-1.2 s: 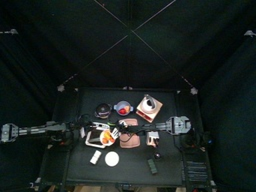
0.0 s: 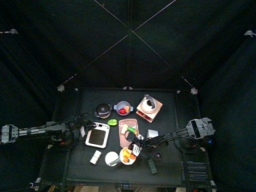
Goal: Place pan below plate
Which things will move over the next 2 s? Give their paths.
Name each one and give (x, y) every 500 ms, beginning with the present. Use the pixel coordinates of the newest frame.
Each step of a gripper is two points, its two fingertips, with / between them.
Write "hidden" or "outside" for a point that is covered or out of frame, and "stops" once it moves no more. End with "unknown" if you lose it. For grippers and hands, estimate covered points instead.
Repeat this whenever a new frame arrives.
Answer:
small pan with orange food: (126, 157) (130, 162) stops
robot's right gripper: (128, 148)/(128, 148) (131, 153)/(131, 153) (131, 153)/(132, 153) (131, 155)/(133, 150) (130, 154)/(132, 150)

